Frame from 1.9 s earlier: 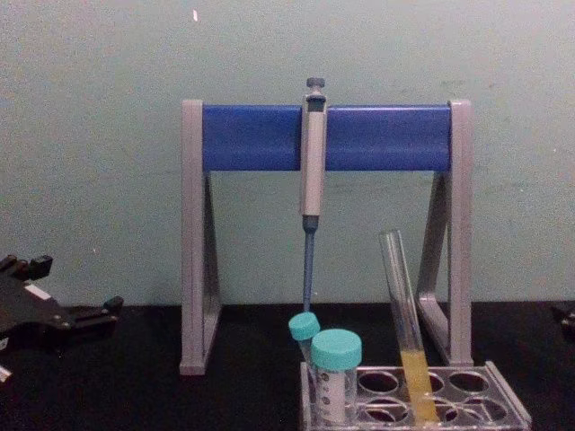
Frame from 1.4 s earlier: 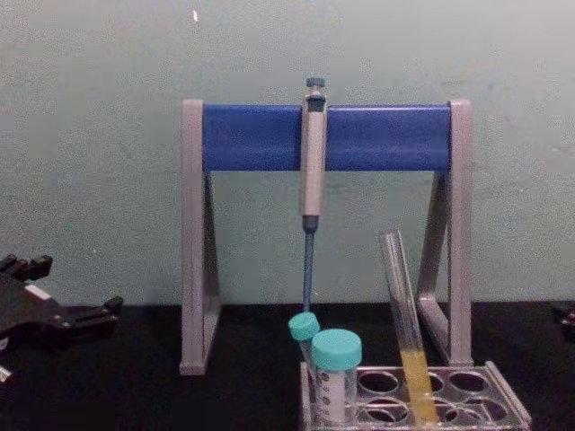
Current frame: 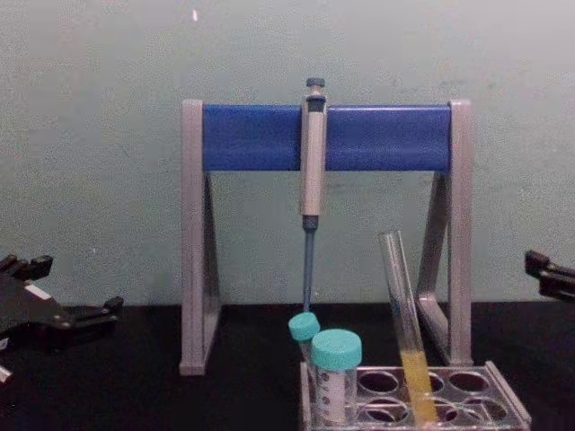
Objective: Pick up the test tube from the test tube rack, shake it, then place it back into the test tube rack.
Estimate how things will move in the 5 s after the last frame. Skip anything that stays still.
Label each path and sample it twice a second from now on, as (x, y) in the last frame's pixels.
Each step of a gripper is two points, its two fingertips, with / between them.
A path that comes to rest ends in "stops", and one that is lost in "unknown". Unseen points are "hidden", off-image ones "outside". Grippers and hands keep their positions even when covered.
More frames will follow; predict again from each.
glass test tube with yellow liquid: (409, 334) (409, 334) (409, 334) (409, 334) (409, 334) (409, 334) (409, 334) (409, 334) (413, 332) (418, 314) (422, 286)
robot's right gripper: (531, 258)/outside (476, 258)/(534, 214) (420, 275)/(472, 236) (385, 275)/(435, 241) (368, 291)/(417, 259) (367, 298)/(416, 268) (368, 299)/(417, 269) (372, 294)/(411, 270) (385, 287)/(401, 277) (389, 286)/(400, 278) (391, 277)/(403, 270)

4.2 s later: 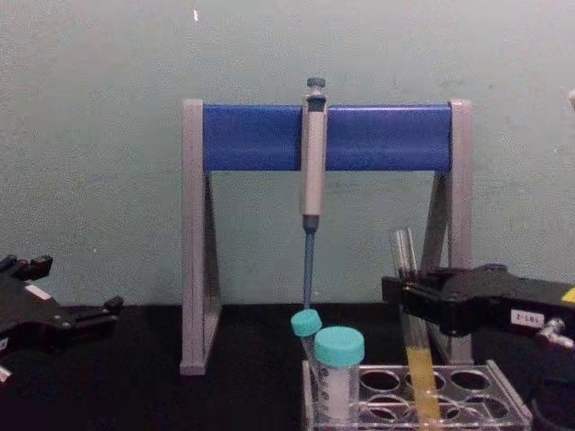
glass test tube with yellow liquid: (415, 330) (420, 303) (424, 275) (442, 205) (449, 198) (420, 209) (476, 246) (492, 225) (468, 190) (455, 223) (498, 244)
robot's right gripper: (389, 286)/(400, 278) (389, 286)/(400, 278) (397, 246)/(409, 240) (427, 149)/(439, 144) (435, 144)/(448, 139) (404, 152)/(416, 147) (433, 199)/(442, 191) (468, 179)/(482, 167) (458, 131)/(472, 127) (434, 153)/(444, 151) (472, 197)/(482, 188)

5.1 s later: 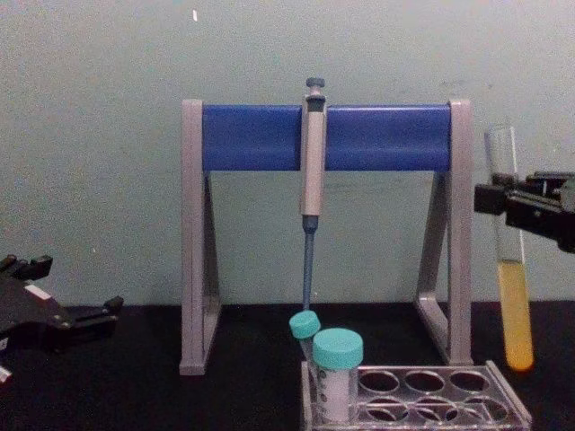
glass test tube with yellow liquid: (509, 247) (473, 236) (438, 224) (421, 213) (435, 202) (449, 191) (452, 211) (454, 231) (443, 260) (435, 274) (428, 288)
robot's right gripper: (479, 192)/(489, 183) (449, 158)/(463, 149) (398, 145)/(410, 139) (417, 174)/(425, 166) (485, 171)/(497, 163) (433, 137)/(445, 132) (427, 148)/(437, 143) (441, 171)/(450, 165) (422, 204)/(432, 197) (414, 218)/(424, 210) (407, 233)/(417, 226)

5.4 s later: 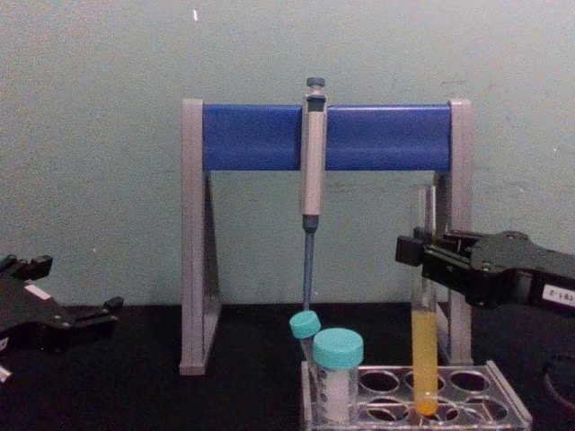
glass test tube with yellow liquid: (424, 301) (420, 314) (418, 323) (416, 328) (416, 332) (415, 334) (414, 334) (410, 334) stops
robot's right gripper: (402, 244)/(412, 237) (397, 262)/(407, 254) (395, 274)/(405, 266) (392, 283)/(401, 275) (392, 287)/(402, 279) (390, 290)/(400, 282) (390, 290)/(400, 281) (378, 298)/(407, 274) (374, 303)/(413, 270) (397, 236)/(440, 208) (475, 212)/(539, 194)

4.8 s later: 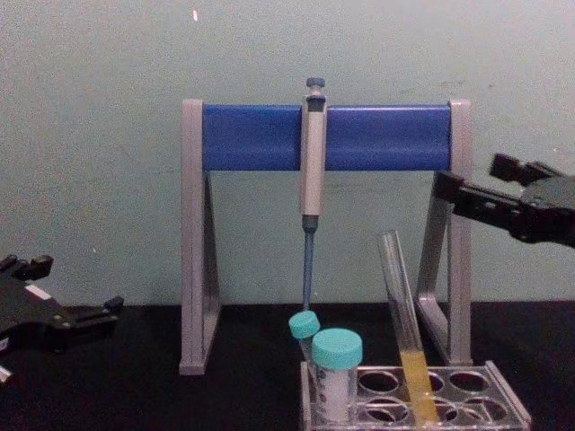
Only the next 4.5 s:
robot's right gripper: (447, 182)/(505, 163) (483, 278)/(548, 258) (479, 309)/(542, 289) stops

